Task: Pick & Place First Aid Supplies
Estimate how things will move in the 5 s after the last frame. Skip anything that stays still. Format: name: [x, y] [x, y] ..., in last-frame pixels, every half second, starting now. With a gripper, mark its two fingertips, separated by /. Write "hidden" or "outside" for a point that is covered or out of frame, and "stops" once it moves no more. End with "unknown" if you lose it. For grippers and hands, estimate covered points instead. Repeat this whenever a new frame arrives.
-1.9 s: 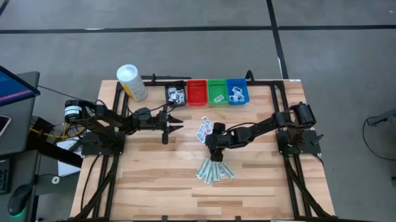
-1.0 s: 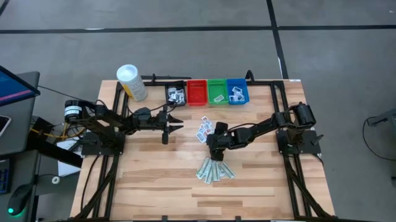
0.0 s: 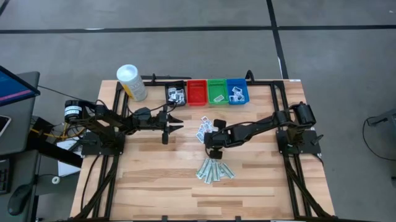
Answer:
robot's left gripper: [183, 122]/[184, 126] [184, 122]/[184, 126] [184, 122]/[184, 126] [183, 116]/[183, 120] [181, 111]/[182, 114] [182, 113]/[183, 117] [184, 122]/[184, 126] stops
robot's right gripper: [210, 138]/[210, 138] [208, 122]/[208, 122] [211, 96]/[211, 96] [215, 93]/[215, 93] [214, 98]/[215, 94] [211, 121]/[211, 119] [216, 133]/[217, 131] [214, 138]/[215, 134] [216, 141]/[217, 133] [218, 139]/[219, 134] [217, 140]/[217, 138]

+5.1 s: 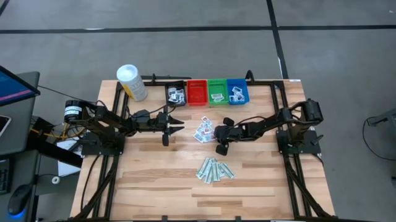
small white first aid packet: [210, 134] [215, 136] [216, 137] [215, 138] [218, 137] [220, 137] hidden hidden [221, 135] stops
small white first aid packet: [210, 138] [214, 143] [214, 144] stops
robot's right gripper: [217, 140]/[217, 139] [219, 138]/[219, 138] [214, 138]/[215, 137] [213, 137]/[215, 132] [216, 140]/[218, 133] [221, 138]/[222, 134] [219, 130]/[220, 127] [217, 135]/[217, 130] [217, 134]/[217, 127] [217, 137]/[217, 130] [218, 135]/[218, 131]

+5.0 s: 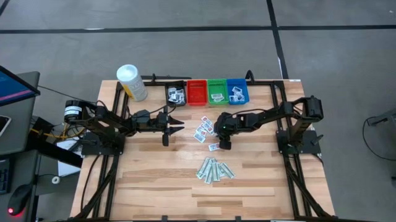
small white first aid packet: [220, 134] [221, 133] [220, 133] [220, 133] [220, 133] [219, 130] [219, 114] [220, 89] [220, 86] [213, 93] [213, 93]
robot's right gripper: [218, 135]/[218, 131] [218, 131]/[218, 128] [217, 134]/[217, 128] [218, 136]/[219, 129] [219, 135]/[219, 131] [219, 132]/[219, 128] [211, 112]/[212, 108] [216, 88]/[219, 85] [216, 86]/[219, 83] [215, 88]/[220, 82] [207, 112]/[209, 105]

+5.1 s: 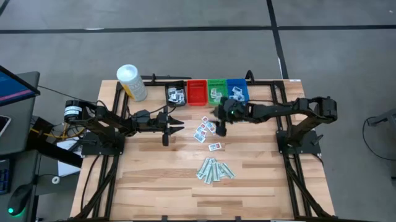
robot's right gripper: [209, 120]/[210, 113] [213, 143]/[212, 136] [211, 150]/[211, 144] [213, 152]/[212, 146] [213, 151]/[213, 147] [212, 151]/[212, 147] [212, 150]/[212, 148] [210, 149]/[210, 148] [202, 141]/[202, 140] [202, 114]/[202, 113] [205, 95]/[206, 94]

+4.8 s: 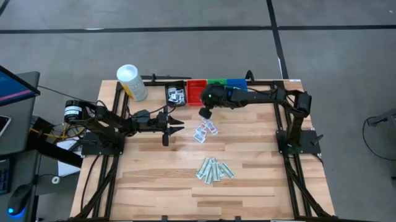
robot's right gripper: [203, 100]/[204, 99] [211, 89]/[212, 88] [212, 89]/[214, 87] [204, 98]/[206, 94] [199, 125]/[199, 120] [203, 127]/[205, 122] [206, 129]/[210, 121] [207, 132]/[211, 125] [208, 131]/[211, 126] stops

